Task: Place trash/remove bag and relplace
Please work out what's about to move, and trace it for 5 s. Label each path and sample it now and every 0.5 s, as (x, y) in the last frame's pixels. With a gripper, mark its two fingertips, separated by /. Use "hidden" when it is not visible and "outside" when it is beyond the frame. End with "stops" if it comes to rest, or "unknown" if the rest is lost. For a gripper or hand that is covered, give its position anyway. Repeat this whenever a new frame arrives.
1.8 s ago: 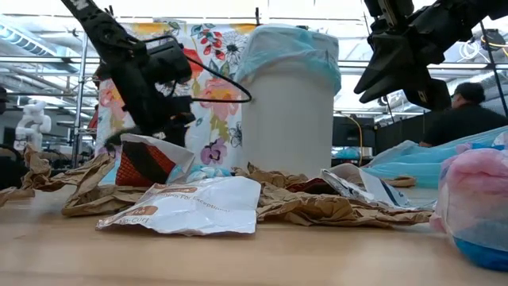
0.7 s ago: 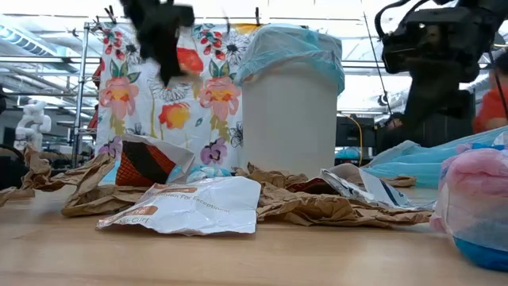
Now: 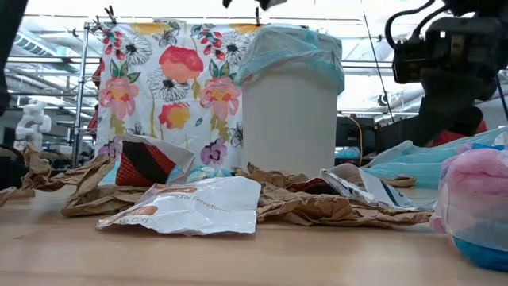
small pink wad: hidden hidden hidden hidden hidden hidden (192, 143) (214, 59) (256, 9) hidden hidden
robot's left gripper: (274, 1)/outside (272, 30)/(282, 19) outside (175, 77)/(185, 69) (171, 134)/(179, 131) (165, 166)/(172, 164) (170, 184)/(171, 184) (207, 54)/(207, 54) (257, 4)/(257, 4) (275, 26)/(283, 18) (241, 21)/(250, 8)
robot's right gripper: (414, 142)/(415, 147) (428, 132)/(428, 139) (422, 132)/(422, 138) (418, 129)/(418, 135) (417, 128)/(418, 135) (416, 128)/(417, 135) (415, 128)/(417, 135) (408, 128)/(410, 135) (407, 128)/(410, 134) stops

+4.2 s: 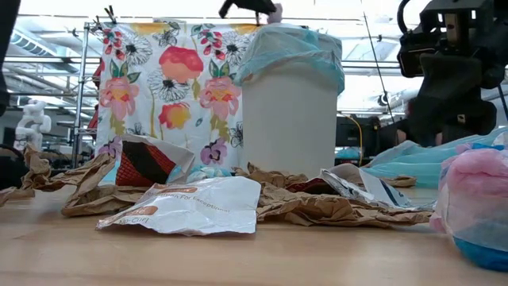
crumpled brown paper: (271, 177) (271, 177) (271, 177) (271, 177) (271, 177) (271, 174) (275, 158) (278, 91) hidden (285, 19) hidden
robot's left gripper: (272, 12)/(274, 10) (269, 28)/(279, 17) (218, 21)/(226, 5) (215, 38)/(219, 18) (168, 49)/(166, 23) (124, 69)/(116, 44) (91, 73)/(78, 51) (107, 44)/(94, 16) (119, 55)/(113, 32) (120, 57)/(114, 36) (117, 62)/(110, 40)
robot's right gripper: (407, 127)/(409, 134) (405, 127)/(407, 134) (399, 119)/(401, 126) (381, 68)/(377, 87) (327, 56)/(322, 72) (272, 134)/(275, 136) (258, 199)/(264, 198) (271, 97)/(271, 97) outside (270, 20)/(273, 21) (273, 25)/(286, 31)

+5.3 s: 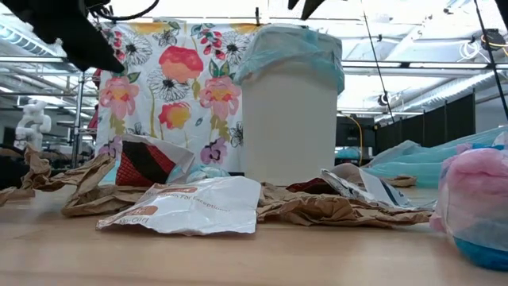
blue and white wad: (209, 175) (209, 175) (209, 175) (209, 175) (283, 176) (300, 176) (301, 174) (302, 172) (302, 169) hidden hidden
robot's left gripper: (123, 74)/(114, 59) (160, 112)/(152, 110) (200, 136)/(193, 136) (204, 184)/(196, 189) (241, 162)/(241, 162) (282, 95)/(282, 95) (319, 91)/(329, 75) (306, 181)/(319, 179) (321, 176)/(322, 176) (328, 5)/(328, 5) outside
robot's right gripper: (290, 10)/(303, 20) outside outside outside/(458, 13) (470, 89)/(484, 90) outside outside outside outside (502, 127)/(497, 137) (487, 148)/(487, 162)

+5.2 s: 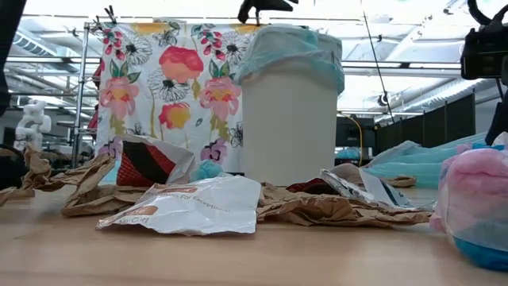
crumpled white paper towel: (430, 206) (430, 206) (430, 206) (430, 206) (430, 206) (433, 201) (463, 118) (391, 30) (306, 6) hidden hidden
robot's left gripper: (294, 5)/outside (290, 18)/(299, 4) (284, 52)/(296, 36) (241, 100)/(258, 82) (171, 99)/(181, 82) (127, 91)/(129, 76) (107, 85)/(105, 71) (108, 84)/(106, 68) (114, 83)/(113, 67) (125, 87)/(127, 72) (128, 97)/(125, 88)
robot's right gripper: (487, 146)/(486, 161) (474, 134)/(474, 152) (496, 100)/(472, 126) outside/(490, 96) outside/(497, 164) outside outside (398, 14)/(398, 14) outside (289, 18)/(294, 21) (315, 6)/(324, 15)

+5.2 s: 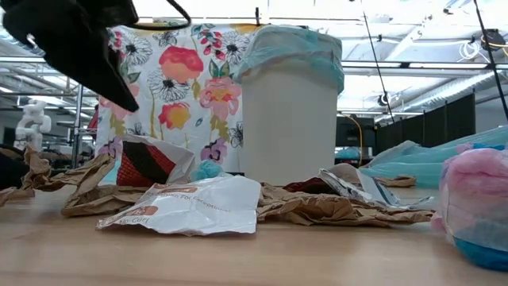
white paper scrap: hidden hidden hidden (209, 52) (247, 13) hidden hidden hidden hidden hidden hidden
robot's left gripper: (134, 110)/(129, 108) (155, 146)/(146, 148) (153, 176)/(150, 177) (186, 80)/(186, 80) outside (279, 8)/(282, 4) (274, 23)/(283, 12) (216, 34)/(224, 25) (160, 115)/(167, 108) (159, 176)/(160, 177) (155, 181)/(155, 181)
robot's right gripper: outside/(349, 1) outside outside outside (486, 19)/(487, 35) (454, 57)/(453, 64) (445, 57)/(444, 63) (445, 58)/(444, 65) (442, 51)/(441, 58) (439, 43)/(439, 51) (428, 31)/(430, 40)

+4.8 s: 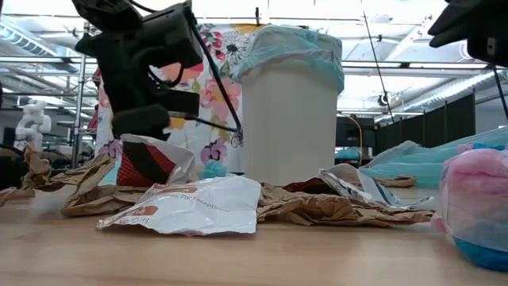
crumpled blue wad: (214, 172) (214, 172) (214, 172) (214, 172) (214, 172) (214, 172) (214, 172) (220, 175) (274, 24) hidden hidden
brown paper scrap: hidden (200, 115) (238, 34) hidden hidden hidden hidden hidden hidden hidden hidden
robot's left gripper: (154, 198)/(155, 200) (185, 88)/(185, 88) outside (275, 14)/(279, 9) (258, 4)/outside (228, 43)/(231, 31) (224, 139)/(232, 131) (226, 201)/(229, 199) (273, 26)/(274, 26) outside (260, 13)/(267, 3)
robot's right gripper: (430, 37)/(431, 46) (428, 31)/(429, 40) (427, 33)/(428, 42) (415, 38)/(417, 47) (416, 38)/(416, 46) (413, 45)/(414, 52) (413, 49)/(414, 57) (427, 51)/(427, 60) (427, 50)/(427, 59) stops

